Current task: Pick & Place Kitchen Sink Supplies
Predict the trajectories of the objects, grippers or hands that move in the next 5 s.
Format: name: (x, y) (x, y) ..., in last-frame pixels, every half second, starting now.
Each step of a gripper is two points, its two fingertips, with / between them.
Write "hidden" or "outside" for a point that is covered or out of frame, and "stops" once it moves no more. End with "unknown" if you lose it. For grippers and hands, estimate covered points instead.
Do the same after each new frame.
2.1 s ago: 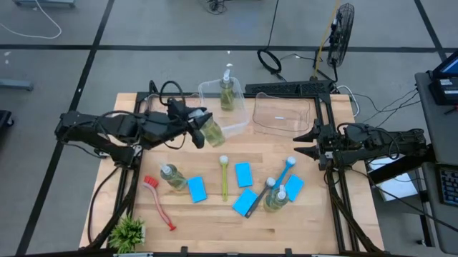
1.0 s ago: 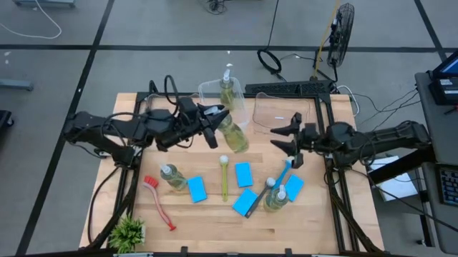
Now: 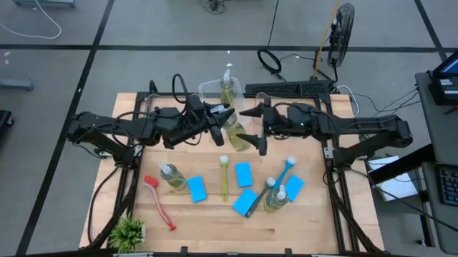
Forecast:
green soap pump bottle: (235, 131) (234, 133) (234, 135) (235, 135) (235, 135) (234, 120) (231, 94) (230, 92) (230, 97) (231, 100) (231, 101)
robot's left gripper: (230, 103)/(233, 108) (230, 105)/(234, 109) (234, 109)/(237, 113) (234, 110)/(237, 115) (229, 102)/(239, 115) (209, 92)/(225, 109) (192, 94)/(210, 109) (185, 90)/(202, 103) stops
robot's right gripper: (236, 133)/(239, 114) (228, 134)/(229, 116) (222, 136)/(223, 120) (226, 133)/(227, 123) (227, 133)/(228, 124) (227, 117)/(228, 108) (226, 87)/(230, 78) (216, 92)/(221, 84) (221, 92)/(227, 85) (225, 92)/(232, 86) (224, 94)/(233, 87)

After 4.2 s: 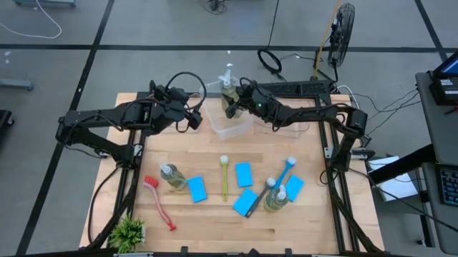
robot's left gripper: (185, 89)/(202, 103) (185, 89)/(202, 103) (185, 89)/(202, 103) (185, 89)/(202, 103) (185, 89)/(202, 103) (186, 90)/(202, 104) (186, 90)/(203, 104) (186, 90)/(203, 104) (188, 92)/(204, 107) (193, 99)/(208, 115) (194, 100)/(208, 115)
robot's right gripper: (223, 92)/(230, 86) (224, 93)/(232, 86) (224, 95)/(233, 87) (225, 97)/(235, 88) (225, 97)/(235, 86) (226, 97)/(234, 88) (227, 98)/(234, 88) (227, 96)/(236, 84) (238, 89)/(248, 76) (273, 138)/(273, 121) (308, 179)/(299, 164)

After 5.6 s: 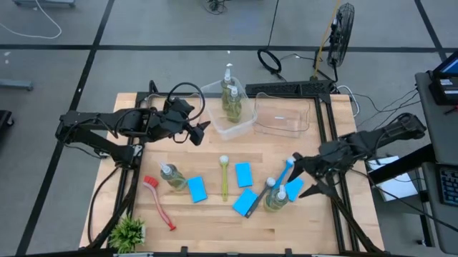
green soap pump bottle: (276, 198) (276, 198) (276, 198) (274, 198) (273, 198) (273, 197) (272, 197) (271, 194) (271, 192) (269, 179) (266, 162)
robot's left gripper: (196, 107)/(210, 121) (196, 107)/(210, 121) (198, 109)/(212, 123) (198, 109)/(212, 123) (198, 109)/(212, 123) (198, 109)/(212, 123) (198, 109)/(212, 123) (199, 109)/(213, 122) (224, 125)/(234, 141) (247, 144)/(255, 161) (252, 146)/(260, 165)
robot's right gripper: (299, 197)/(288, 183) (287, 199)/(276, 184) (283, 200)/(274, 187) (279, 199)/(273, 189) (279, 199)/(271, 188) (279, 199)/(272, 189) (275, 198)/(270, 191) (276, 197)/(273, 192) (276, 188)/(273, 183) (278, 172)/(275, 166) (273, 153)/(271, 147)

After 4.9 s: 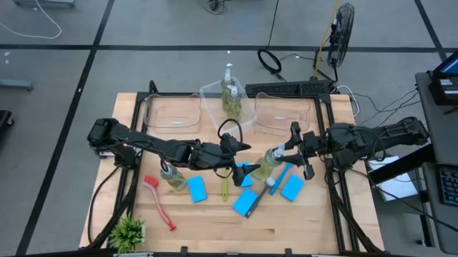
green soap pump bottle: (268, 164) (258, 153) (252, 144) (245, 134) (238, 125) (224, 95) (217, 81) (219, 87) (217, 90) (217, 95) (218, 100)
robot's left gripper: (252, 147)/(260, 165) (250, 139)/(259, 158) (252, 138)/(260, 157) (254, 143)/(257, 152) (241, 120)/(247, 128) (214, 75)/(224, 79) (214, 68)/(224, 69) (213, 72)/(223, 73) (208, 75)/(220, 75) stops
robot's right gripper: (275, 156)/(273, 150) (260, 149)/(259, 143) (249, 149)/(249, 143) (248, 148)/(248, 142) (256, 145)/(256, 137) (272, 137)/(273, 126) stops

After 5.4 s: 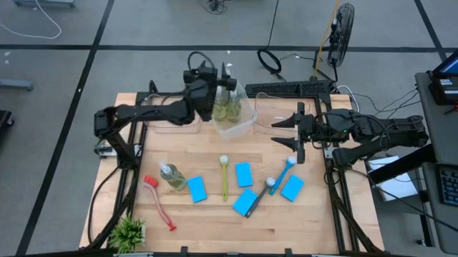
robot's left gripper: (206, 61)/(223, 64) (194, 98)/(213, 107) (195, 143)/(211, 156) (191, 170)/(201, 183) (199, 183)/(207, 192) (234, 196)/(237, 206) (209, 224)/(214, 229) (174, 208)/(180, 213) (167, 190)/(174, 196) (168, 186)/(175, 191) (170, 177)/(177, 183)

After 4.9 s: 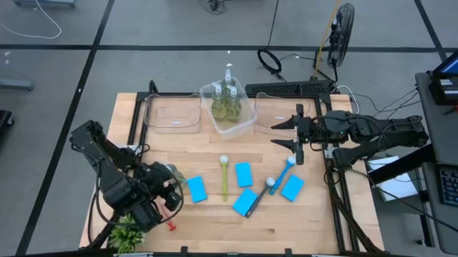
robot's left gripper: (171, 176)/(178, 182) (170, 179)/(174, 183) (169, 185)/(169, 185) (168, 186)/(168, 186) (164, 190)/(164, 190) (161, 188)/(162, 189) (160, 187)/(166, 191) (166, 182)/(172, 186) (170, 176)/(176, 181) (173, 166)/(179, 171) (176, 162)/(183, 167)

